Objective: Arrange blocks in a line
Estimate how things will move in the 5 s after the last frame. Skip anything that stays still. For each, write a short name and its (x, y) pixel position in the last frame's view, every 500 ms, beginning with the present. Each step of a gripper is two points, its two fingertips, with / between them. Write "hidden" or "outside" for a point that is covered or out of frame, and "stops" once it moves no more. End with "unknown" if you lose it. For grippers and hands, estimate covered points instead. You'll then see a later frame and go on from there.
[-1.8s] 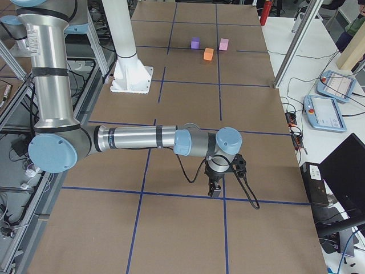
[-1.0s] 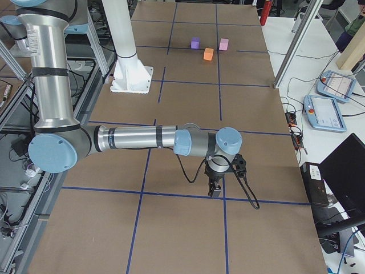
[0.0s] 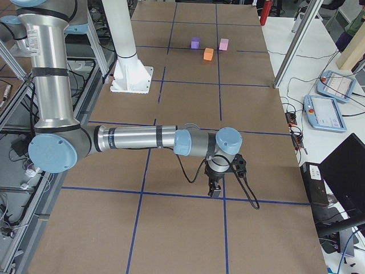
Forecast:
robot's left gripper: outside outside/(205, 0) (213, 9)/(210, 14) (211, 28)/(208, 32) (209, 39)/(205, 44) (208, 43)/(205, 48) (208, 46)/(205, 51) (207, 48)/(205, 54) (207, 49)/(205, 55) (206, 51)/(204, 57) (205, 53)/(203, 59)

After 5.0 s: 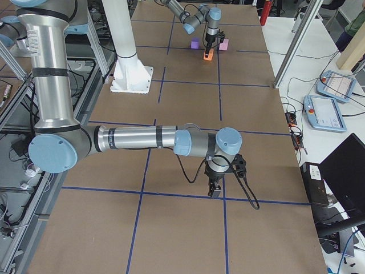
orange block: (208, 54) (211, 51) (211, 46) (210, 40) (210, 37) (211, 40) (211, 42) stops
robot's left gripper: (205, 53)/(203, 59) (205, 54)/(204, 58) (210, 42)/(209, 45) (207, 36)/(206, 39) (207, 38)/(206, 42) (208, 41)/(206, 45) (207, 42)/(206, 46) stops

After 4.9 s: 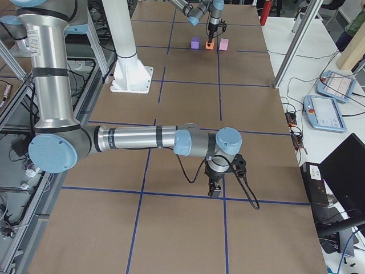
robot's left gripper: (206, 42)/(205, 48) (208, 40)/(207, 45) (210, 35)/(209, 40) (211, 25)/(211, 30) (209, 14)/(210, 20) (204, 9)/(204, 13) (204, 1)/(203, 6) outside outside stops

